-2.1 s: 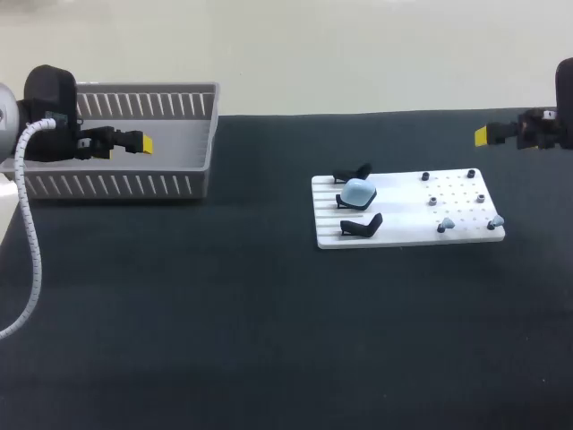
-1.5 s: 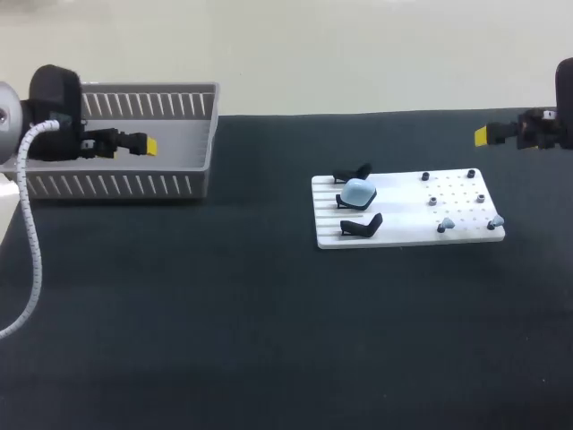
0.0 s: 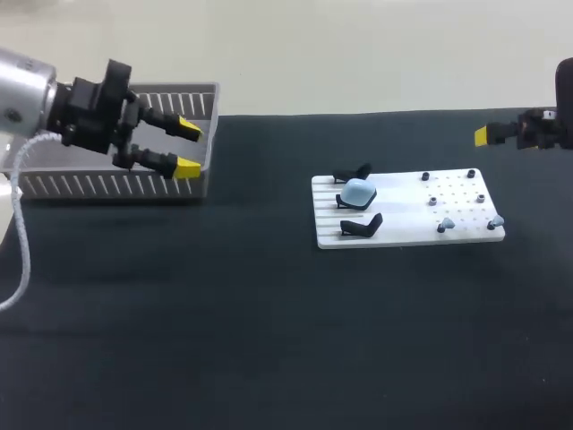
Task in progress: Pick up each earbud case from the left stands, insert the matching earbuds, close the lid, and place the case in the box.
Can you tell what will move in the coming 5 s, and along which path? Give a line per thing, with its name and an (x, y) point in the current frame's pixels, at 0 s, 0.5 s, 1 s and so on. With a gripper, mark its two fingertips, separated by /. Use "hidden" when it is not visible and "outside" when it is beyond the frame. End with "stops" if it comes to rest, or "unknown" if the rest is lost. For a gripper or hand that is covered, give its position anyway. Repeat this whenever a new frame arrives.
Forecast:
robot's left gripper: (198, 137)/(198, 171) (237, 152)/(236, 192) (281, 162)/(277, 198) (302, 179)/(299, 207) (312, 186)/(310, 210) (324, 184)/(322, 204) (335, 182)/(332, 203) (343, 188)/(339, 209) (348, 188)/(345, 209) (351, 188)/(347, 209) (352, 191)/(350, 208)

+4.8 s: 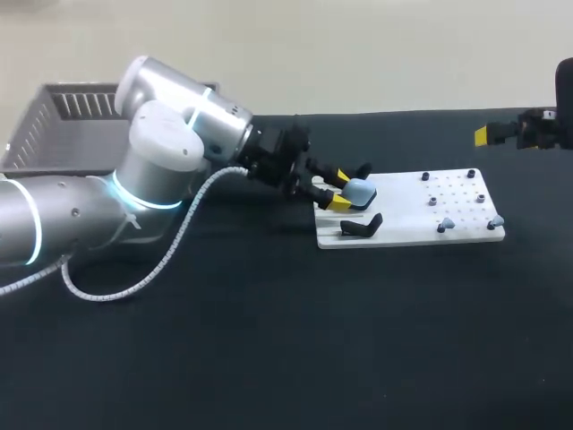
light blue earbud case: (358, 192) (359, 192) (357, 186) (352, 170) (339, 165) stops
robot's left gripper: (351, 190)/(349, 208) (354, 192)/(352, 207) (355, 192)/(353, 203) (349, 170)/(346, 181) (336, 165)/(334, 176) (336, 168)/(335, 180) stops
robot's right gripper: (478, 141)/(518, 144) (478, 141)/(518, 144) (478, 141)/(518, 144) (478, 141)/(518, 144) (478, 141)/(518, 144) (478, 141)/(518, 144) (466, 149)/(504, 145) (436, 183)/(473, 172) (383, 186)/(423, 176) (358, 184)/(398, 175) (350, 181)/(388, 172)

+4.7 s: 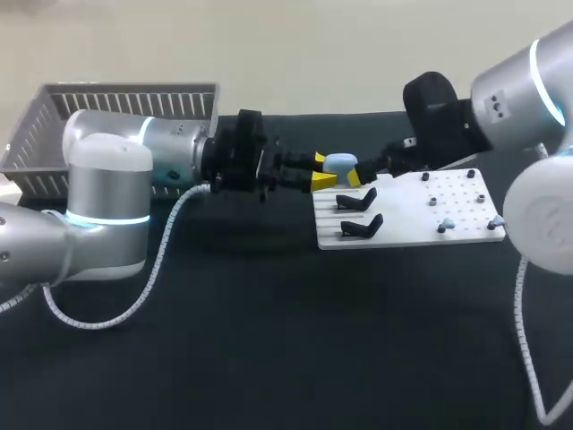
robot's right gripper: (353, 182)/(393, 173) (347, 181)/(385, 172) (344, 177)/(382, 169) (343, 174)/(381, 166) (346, 151)/(385, 142) (378, 157)/(418, 138) (438, 184)/(485, 162) (473, 216)/(521, 194) (485, 231)/(512, 217) (489, 230)/(510, 219) (490, 228)/(509, 219)

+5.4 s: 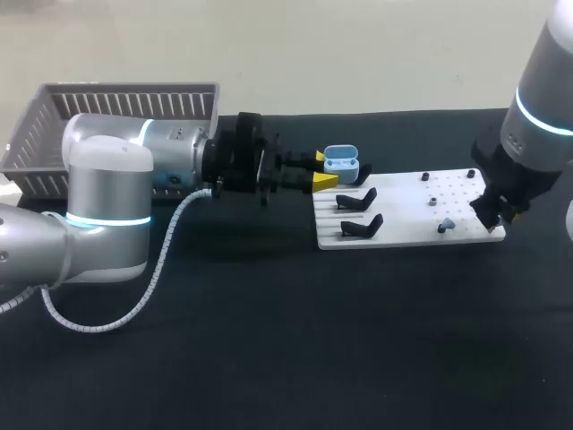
light blue earbud case: (341, 165) (341, 165) (341, 165) (341, 165) (341, 165) (341, 166) (341, 170) (338, 177) (338, 179) stops
light blue earbud: (497, 221) (497, 221) (497, 221) (495, 215) (486, 205) (467, 202) (433, 196) (416, 185) (402, 183) (389, 181) (369, 173)
robot's left gripper: (338, 167)/(337, 181) (338, 167)/(337, 181) (338, 167)/(337, 181) (338, 167)/(337, 181) (338, 167)/(337, 181) (339, 170)/(337, 183) (336, 173)/(334, 187) (336, 180)/(334, 195) stops
robot's right gripper: (489, 228)/(506, 220) (490, 228)/(505, 222) (492, 227)/(504, 222) (491, 216)/(500, 212) (472, 209)/(483, 207) (465, 206)/(477, 204) (425, 198)/(437, 198) (412, 189)/(425, 190) (403, 190)/(416, 192) (391, 185)/(403, 189) (368, 174)/(379, 179)

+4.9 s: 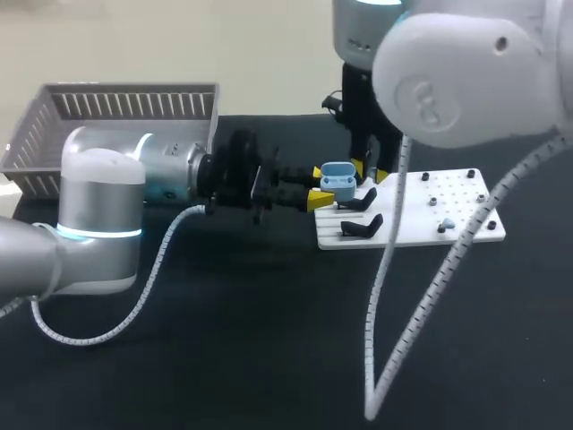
light blue earbud: (372, 174) (357, 170) (345, 170) (341, 172) (342, 173) (344, 174) (344, 177) stops
robot's right gripper: (369, 176)/(380, 181) (357, 172)/(367, 176) (346, 172)/(356, 176) (341, 172)/(351, 176) (341, 173)/(350, 176) (345, 175)/(355, 178) (339, 175)/(356, 181) (343, 178)/(404, 187) (417, 197)/(452, 206) (441, 207)/(473, 215) (449, 212)/(476, 216)

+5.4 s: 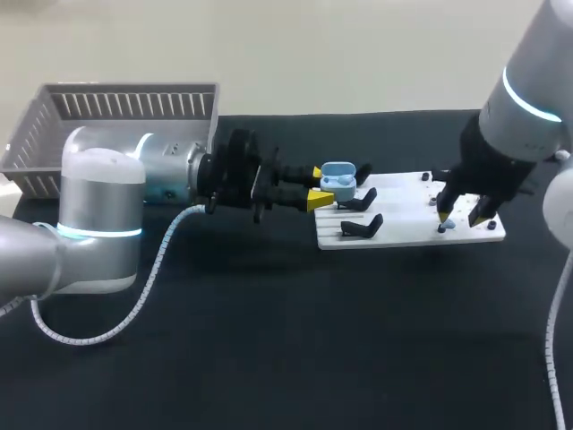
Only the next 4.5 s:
light blue earbud: (447, 224) (447, 224) (447, 224) (447, 219) (447, 211) (448, 202) (426, 177) (419, 170) (390, 168) (363, 167)
robot's right gripper: (445, 220)/(470, 223) (442, 223)/(465, 226) (443, 225)/(464, 228) (443, 226)/(459, 228) (445, 225)/(455, 227) (443, 205)/(454, 206) (420, 176)/(431, 174) (414, 171)/(425, 169) (390, 166)/(401, 163) (350, 169)/(360, 164)

